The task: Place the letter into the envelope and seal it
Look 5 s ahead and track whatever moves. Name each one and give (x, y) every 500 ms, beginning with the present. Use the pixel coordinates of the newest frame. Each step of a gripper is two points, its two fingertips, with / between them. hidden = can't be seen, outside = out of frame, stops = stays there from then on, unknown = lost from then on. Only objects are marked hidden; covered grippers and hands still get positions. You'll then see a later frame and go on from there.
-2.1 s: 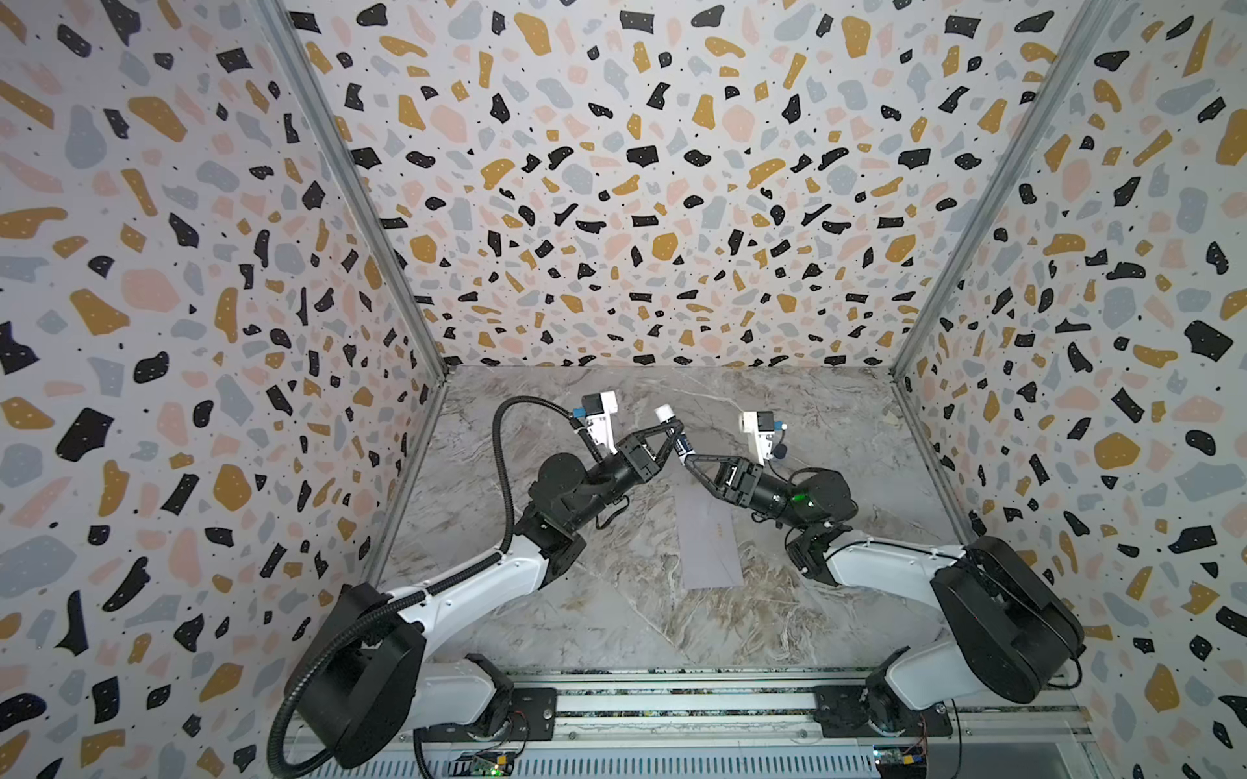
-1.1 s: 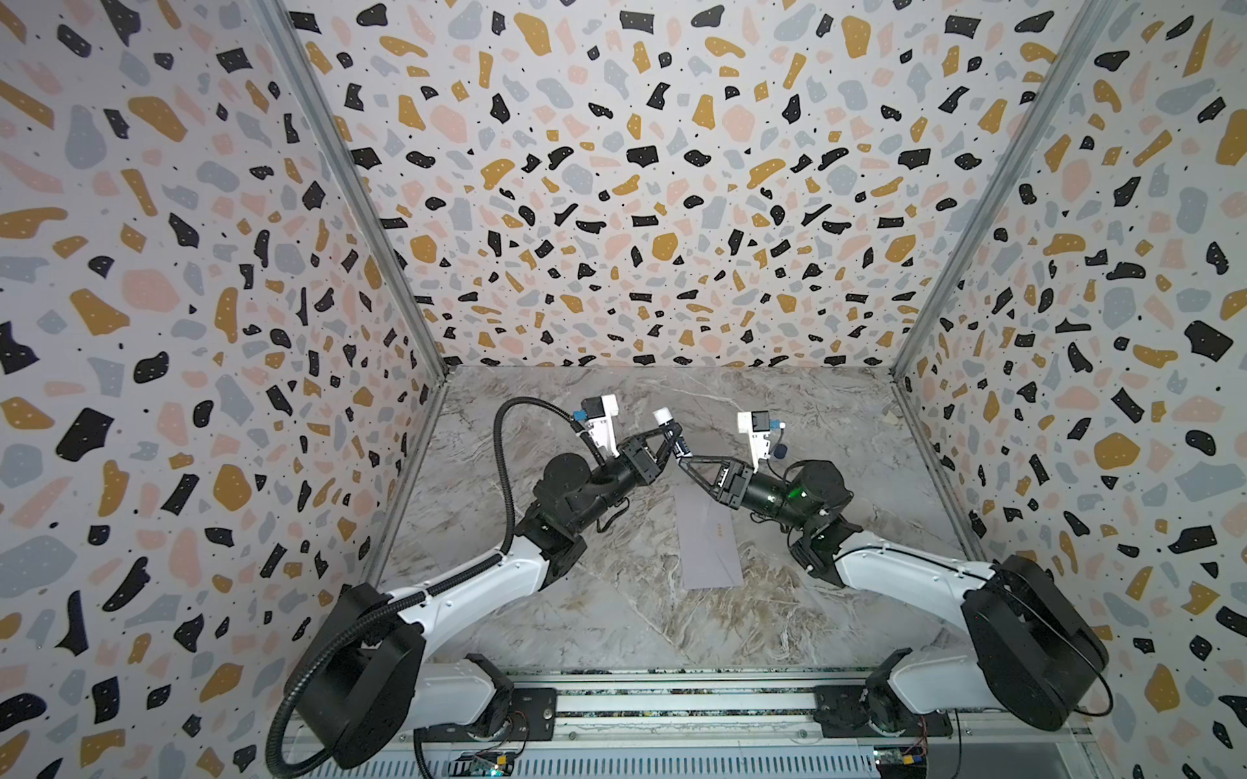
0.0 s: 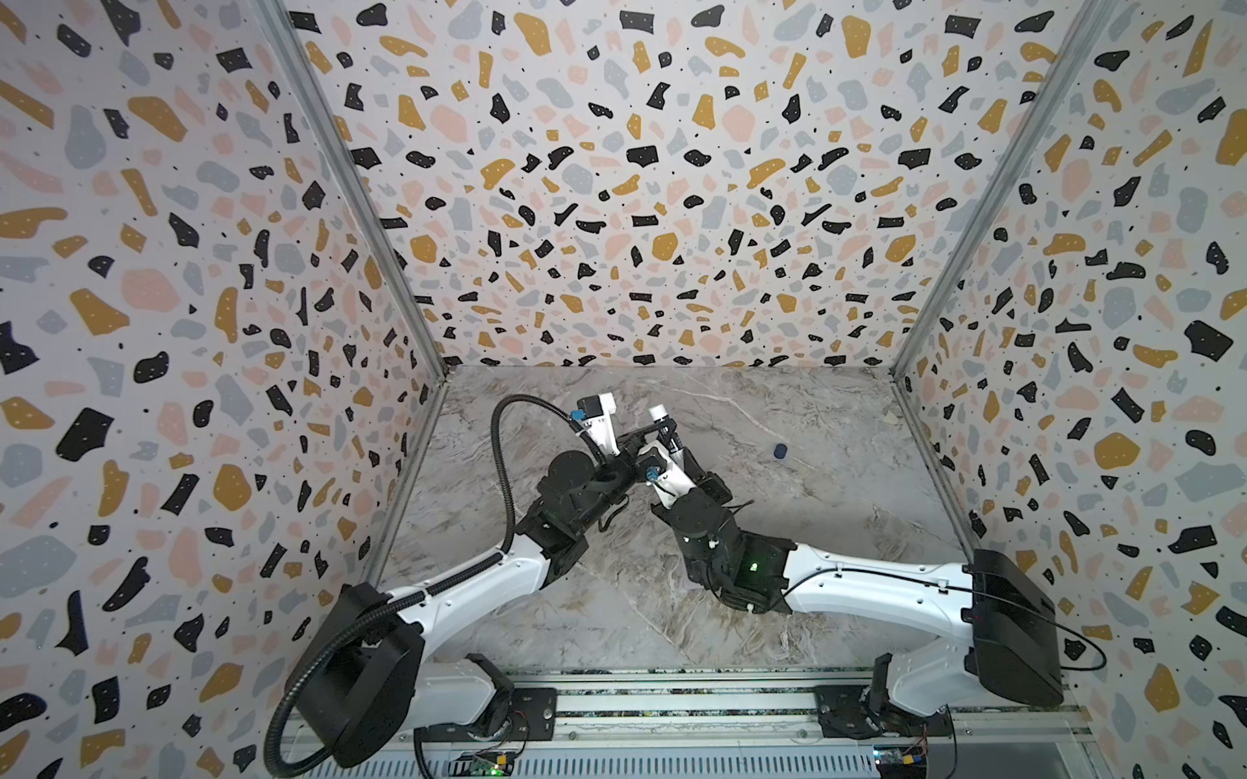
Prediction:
robot's right gripper: (670, 458)/(682, 451) (664, 456)/(696, 433) (691, 451)/(721, 423) (709, 452)/(707, 440) (711, 456)/(707, 444) (709, 455)/(706, 443) (695, 457)/(691, 447) (696, 449)/(692, 444) (691, 449)/(688, 447) (690, 448)/(688, 446) (681, 444)/(685, 441)

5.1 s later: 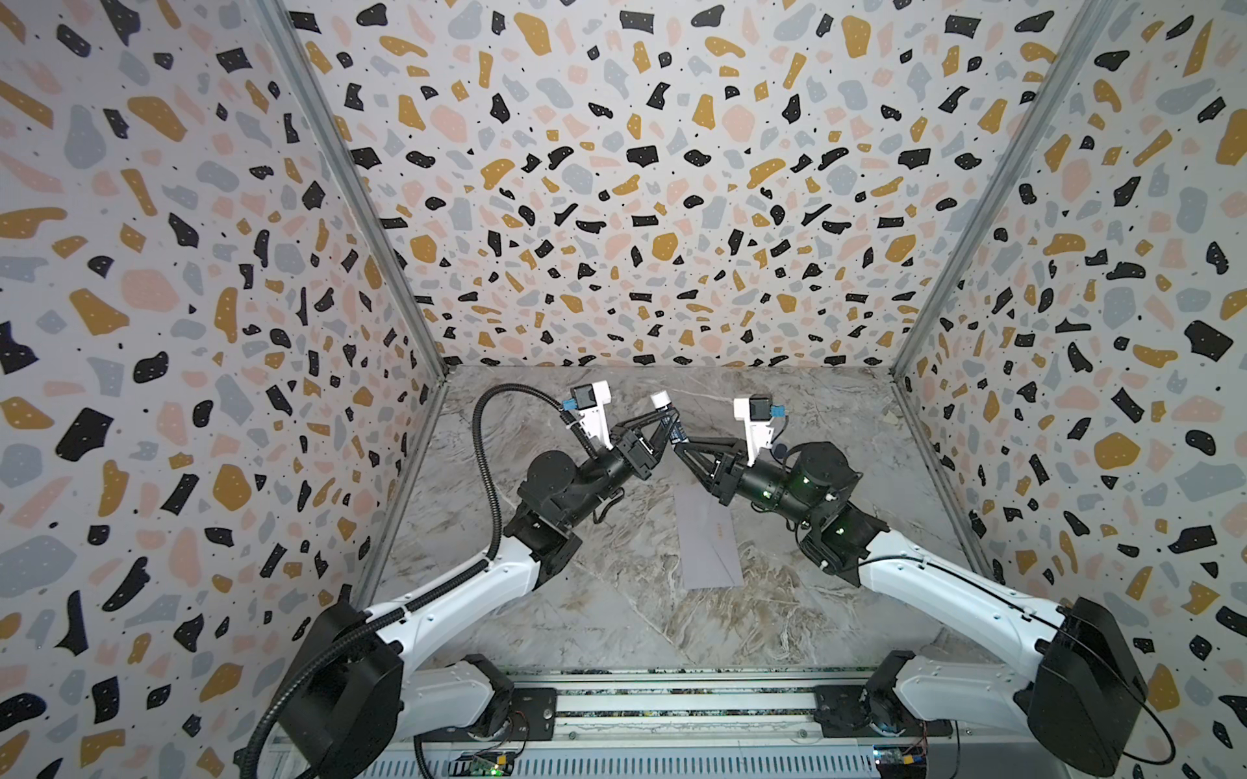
robot's right gripper: (677, 444)/(683, 440) (667, 444)/(679, 437) (662, 441)/(675, 434) (662, 442)/(674, 435) (653, 451)/(679, 430) (680, 461)/(702, 429) (695, 459)/(693, 445) (694, 455)/(689, 447) (690, 455)/(684, 449) stops

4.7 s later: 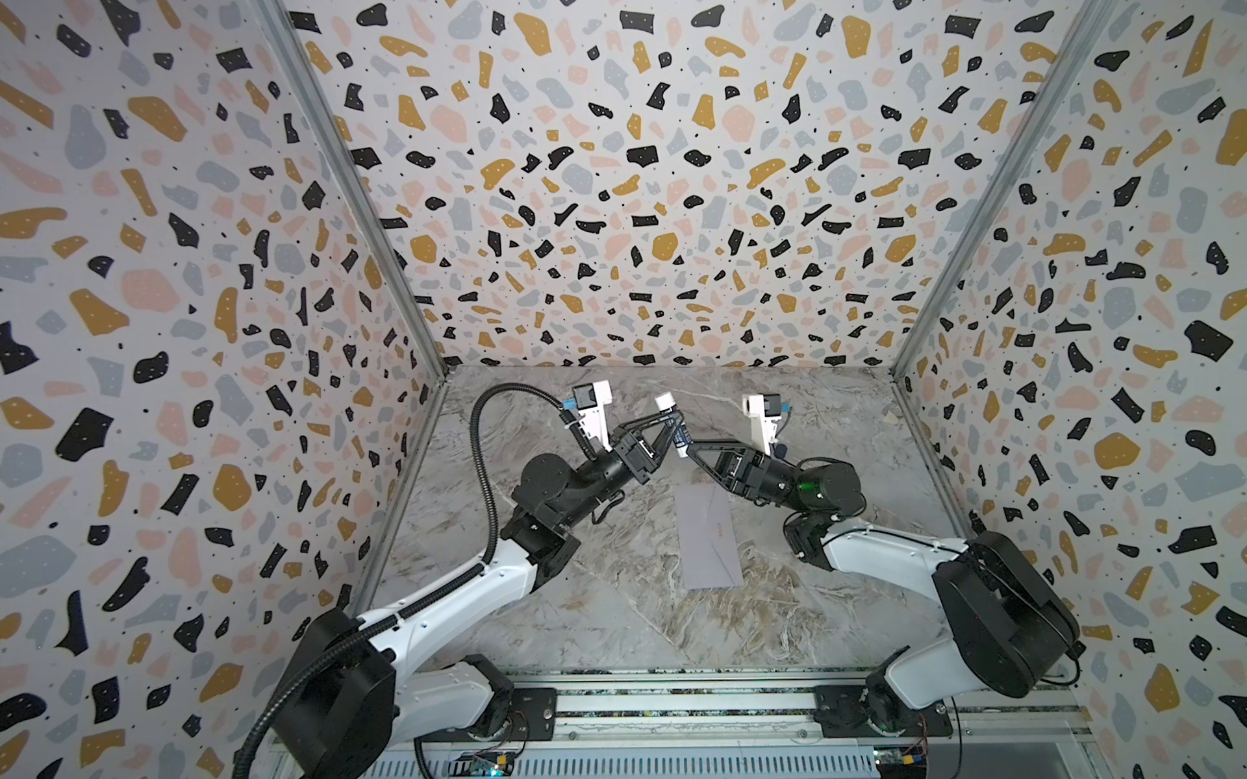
robot's right gripper: (689, 446)/(685, 443) (687, 444)/(686, 441) (673, 439)/(679, 434) (660, 438)/(672, 430) (657, 439)/(670, 432) (651, 442)/(673, 427) (661, 463)/(693, 427) (700, 453)/(704, 430) (698, 451)/(691, 440) (690, 449)/(684, 441) (688, 443)/(684, 437)

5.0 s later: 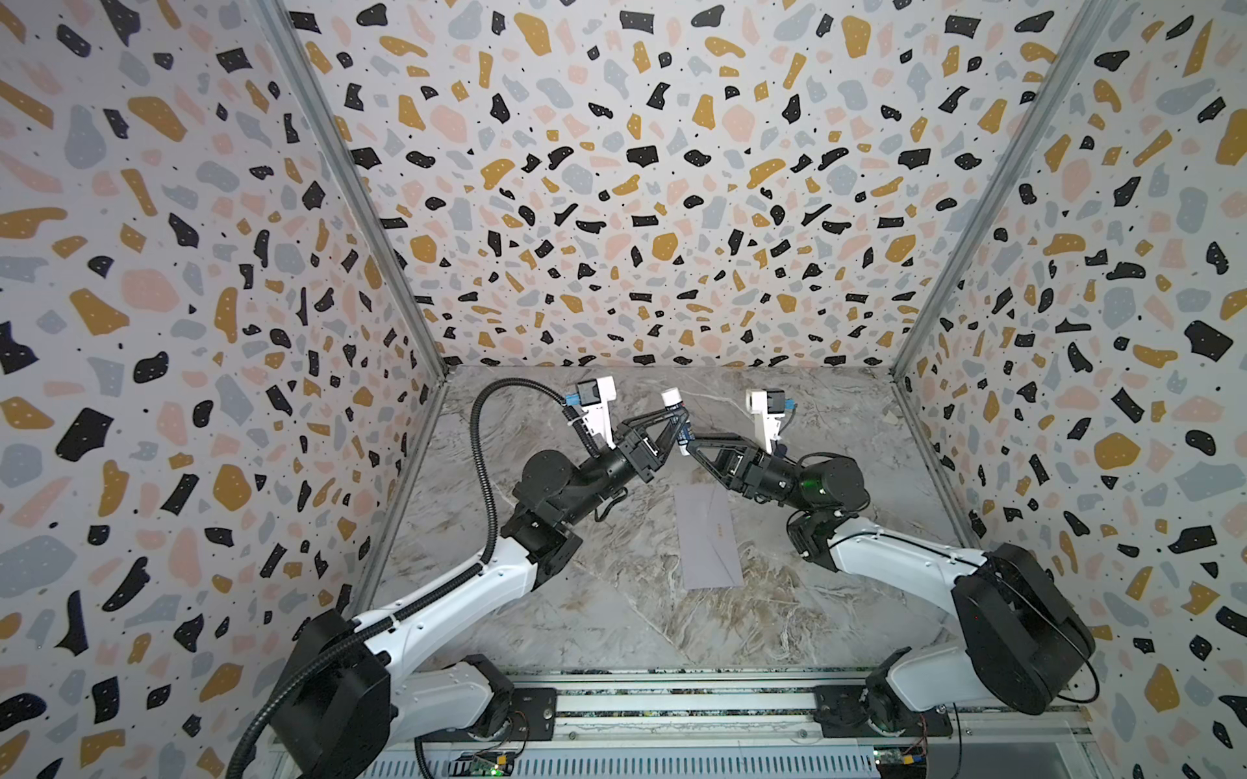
robot's right gripper: (688, 443)/(684, 437) (687, 441)/(684, 438) (676, 436)/(679, 431) (663, 437)/(672, 431) (656, 436)/(670, 429) (663, 436)/(677, 429) (666, 438)/(679, 429) (678, 437)/(687, 428) (678, 449)/(684, 439) (675, 457)/(680, 446) (675, 459)/(679, 449)

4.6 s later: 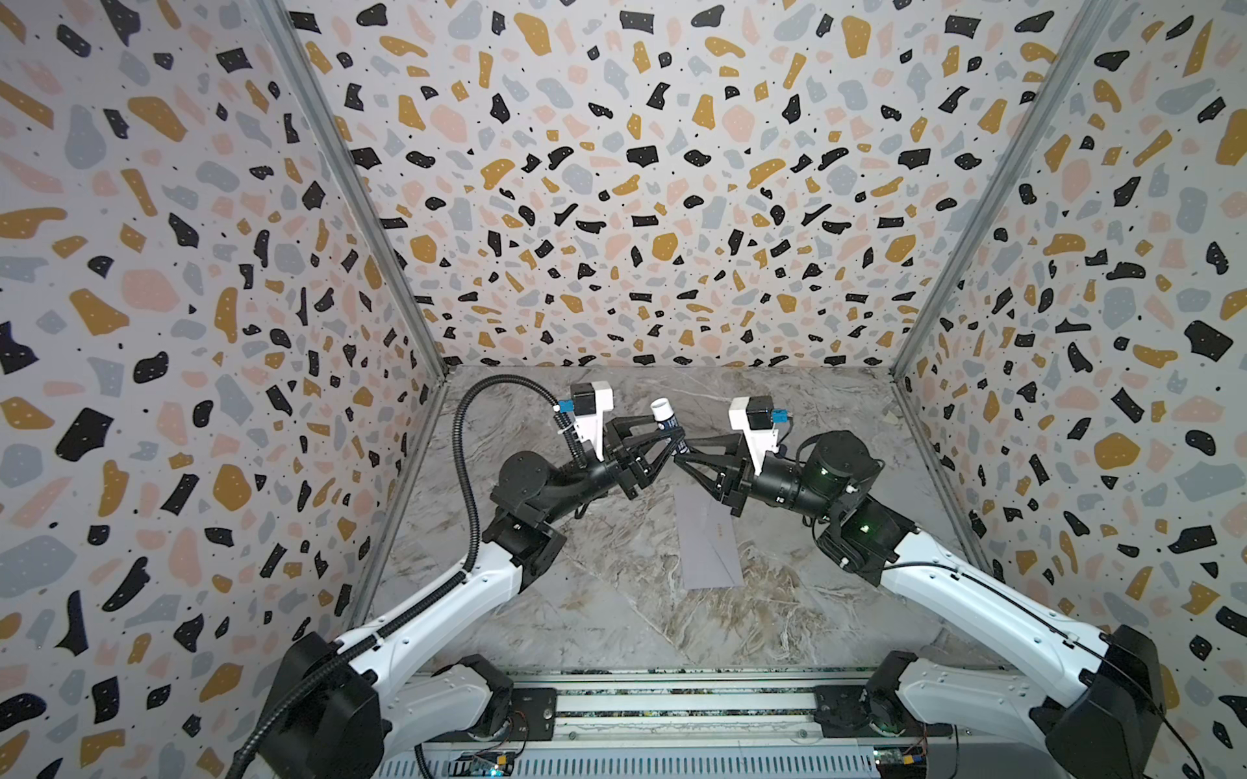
robot's left gripper: (670, 416)/(680, 429) (666, 415)/(676, 427) (669, 421)/(674, 427) (656, 413)/(663, 417) (650, 411)/(657, 414) (653, 412)/(660, 415) stops
robot's right gripper: (675, 457)/(680, 446) (675, 460)/(679, 449) (675, 462)/(679, 451) (660, 452)/(671, 442) (653, 447)/(665, 438) (671, 449)/(703, 412) (675, 479)/(680, 451) (673, 466)/(674, 444) stops

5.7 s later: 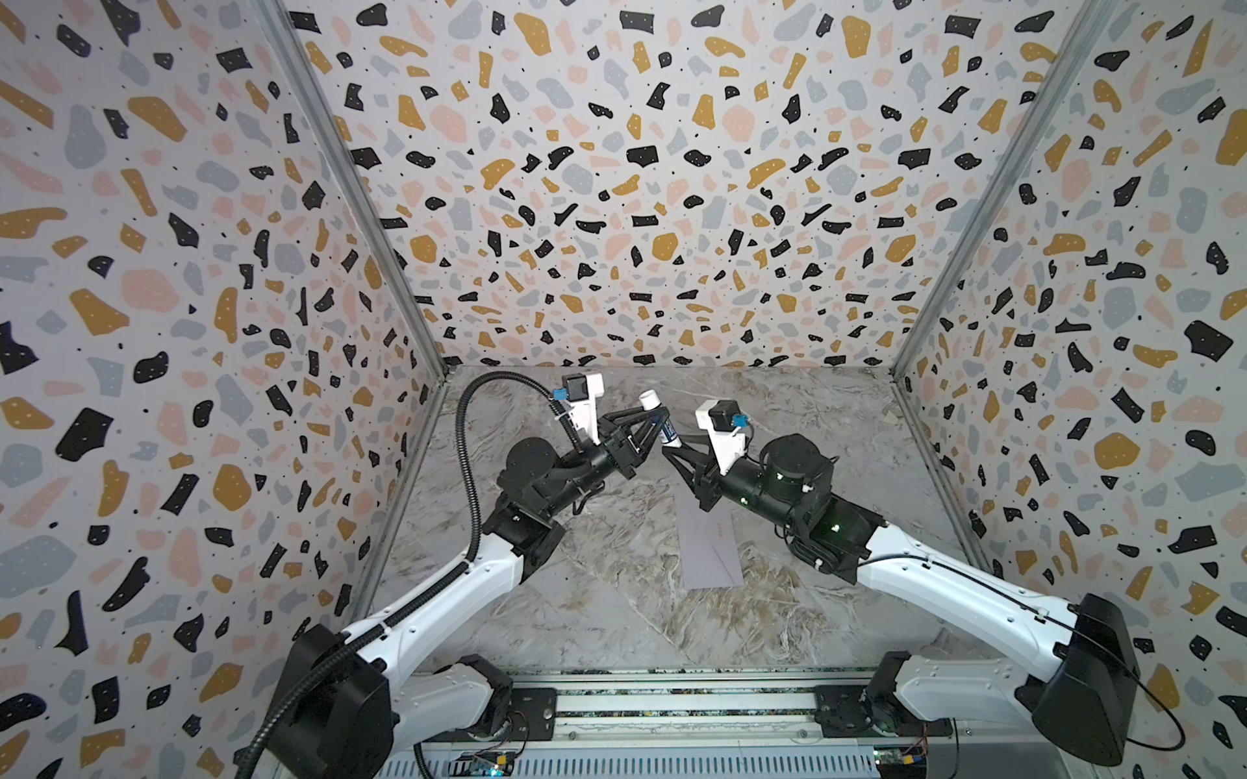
blue and white glue stick: (661, 423) (659, 421) (659, 421) (664, 425) (643, 436) (637, 464) (637, 464) (639, 466) (648, 477) (654, 484) (655, 485)
robot's left gripper: (661, 409)/(667, 412) (660, 407)/(666, 410) (659, 407)/(666, 410) (662, 411)/(669, 415) (636, 423)/(646, 432) (639, 441)/(647, 452) (638, 438)/(647, 449) (644, 452)/(652, 464) (656, 471)/(662, 483) (661, 481)/(666, 493) (662, 481)/(667, 494)
robot's right gripper: (663, 449)/(672, 440) (662, 445)/(674, 437) (663, 443)/(675, 436) (648, 464)/(685, 433) (704, 464)/(747, 427) (723, 476)/(765, 441) (733, 460)/(776, 432) (724, 436)/(755, 415) (682, 481)/(699, 446) (657, 491)/(672, 460) (648, 489)/(660, 466)

